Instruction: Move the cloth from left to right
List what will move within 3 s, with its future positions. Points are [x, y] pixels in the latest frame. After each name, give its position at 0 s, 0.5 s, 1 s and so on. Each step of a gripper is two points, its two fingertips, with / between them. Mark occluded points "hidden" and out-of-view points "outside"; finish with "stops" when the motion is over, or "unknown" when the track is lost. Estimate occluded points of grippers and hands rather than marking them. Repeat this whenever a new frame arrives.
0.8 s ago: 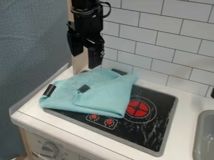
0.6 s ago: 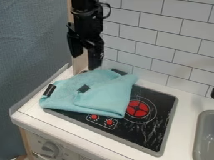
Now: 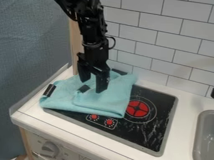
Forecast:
turquoise cloth: [92, 93] [92, 93] [97, 91] [117, 93] [131, 99] [142, 107] [148, 111]
black robot gripper: [86, 80]/[101, 91] [86, 90]/[102, 100] [93, 90]/[107, 100] [114, 91]/[128, 103] [130, 96]/[143, 112] [142, 103]/[155, 122] [149, 107]/[163, 128]

